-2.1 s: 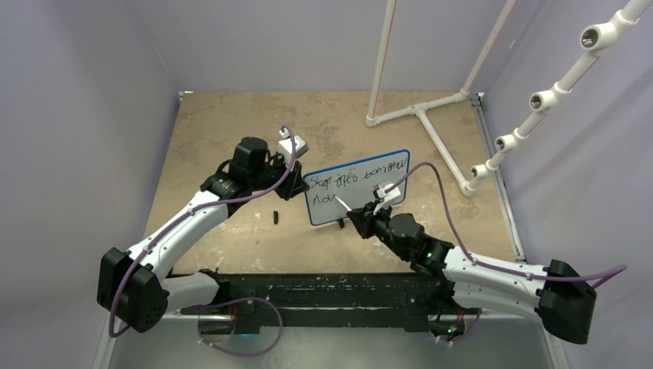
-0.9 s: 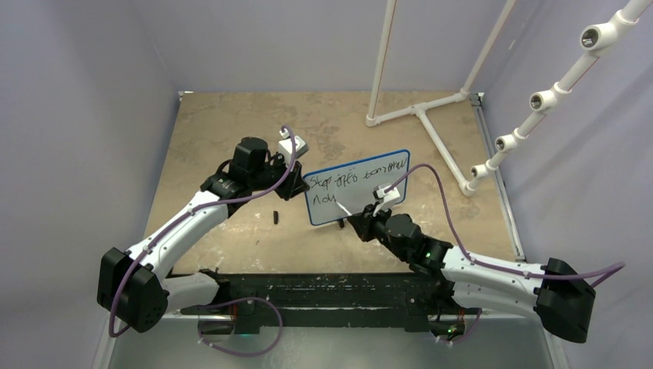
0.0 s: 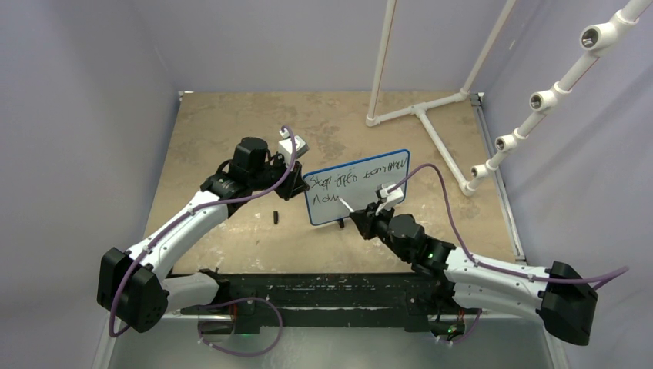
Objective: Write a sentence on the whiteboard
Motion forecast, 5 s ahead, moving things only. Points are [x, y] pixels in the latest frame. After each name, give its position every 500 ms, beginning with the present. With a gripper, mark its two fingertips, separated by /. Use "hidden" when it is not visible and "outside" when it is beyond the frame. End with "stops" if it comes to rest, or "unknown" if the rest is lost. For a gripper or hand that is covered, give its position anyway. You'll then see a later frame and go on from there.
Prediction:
robot's left gripper: [307, 184]/[310, 187] [307, 184]/[310, 187] [307, 185]/[310, 188] [307, 185]/[310, 188] [307, 185]/[310, 188] [307, 185]/[310, 188] [288, 191]/[299, 198] [270, 206]/[281, 205] [272, 213]/[281, 212] [277, 206]/[279, 205] [278, 199]/[281, 198]

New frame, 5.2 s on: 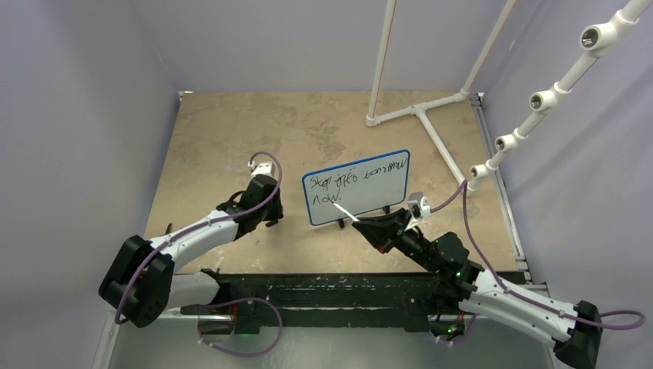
white marker: [354, 218] [357, 218] [358, 219] [358, 218] [354, 219] [340, 222] [322, 219] [316, 215] stops
black marker cap: [271, 222] hidden hidden hidden hidden hidden [289, 189] stops
robot's left gripper: [273, 208]/[281, 207] [269, 216]/[281, 216] [274, 224]/[286, 224] [271, 223]/[278, 223] [275, 219]/[277, 219] [278, 185]/[279, 185] [286, 183]/[287, 182] stops
robot's right gripper: [353, 221]/[354, 220] [356, 221]/[357, 220] [356, 222]/[357, 221] [357, 221]/[358, 220] [357, 221]/[357, 220] [343, 222]/[344, 221] [317, 224]/[318, 224] [315, 217]/[315, 216] stops

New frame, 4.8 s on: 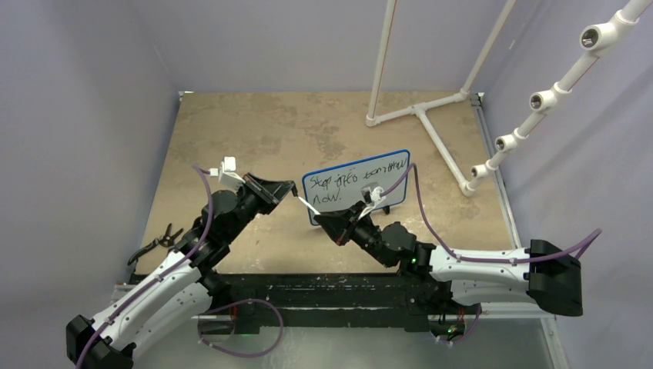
white marker: [317, 213] [309, 207] [301, 202] [293, 197] [289, 196] [290, 180] [303, 165] [314, 175] [319, 193] stops
black marker cap: [295, 190] [289, 185] [283, 181] [277, 178] [275, 177] [278, 163] [293, 143] [298, 157] [301, 178] stops
robot's left gripper: [291, 183]/[292, 182] [292, 183]/[292, 182] [284, 180]/[285, 179] [274, 175]/[275, 174] [272, 175]/[273, 174] [274, 176]/[275, 175] [283, 187]/[286, 185] [293, 159]/[305, 164] [300, 159]/[307, 167] [303, 164]/[304, 165] [302, 165]/[303, 167]
robot's right gripper: [316, 214]/[317, 214] [313, 211]/[314, 211] [304, 204]/[304, 204] [291, 195]/[292, 194] [287, 193]/[288, 192] [289, 184]/[290, 184] [302, 165]/[303, 164] [315, 180]/[315, 179] [315, 193]/[316, 192] stops

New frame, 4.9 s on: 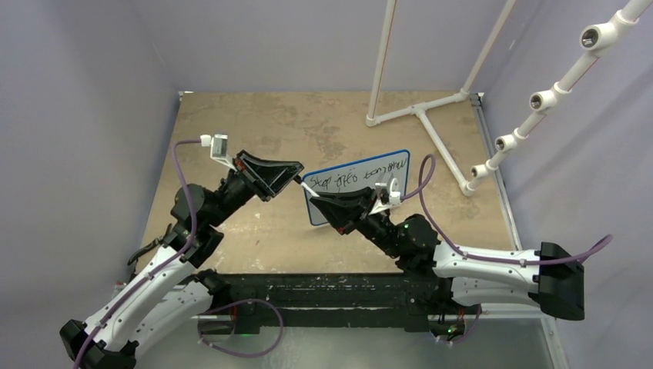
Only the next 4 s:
white marker: [316, 196] [310, 193] [306, 190] [301, 194] [301, 200] [312, 208] [312, 219] [310, 231] [314, 235]
black marker cap: [297, 178] [291, 176] [287, 174] [287, 177] [291, 184] [301, 192] [301, 206] [299, 219] [304, 222]
robot's left gripper: [303, 165]/[304, 166] [297, 163]/[298, 165] [295, 161]/[296, 162] [293, 160]/[295, 161] [300, 166]/[302, 168] [288, 145]/[308, 158] [256, 133]/[285, 136] [247, 142]/[276, 143] [228, 152]/[256, 150]
robot's right gripper: [313, 193]/[314, 192] [306, 189]/[307, 188] [303, 186]/[304, 185] [297, 185]/[298, 184] [294, 193]/[295, 192] [319, 199]/[320, 199] [311, 232]/[311, 232] [303, 230]/[312, 222] [329, 208]/[350, 195]

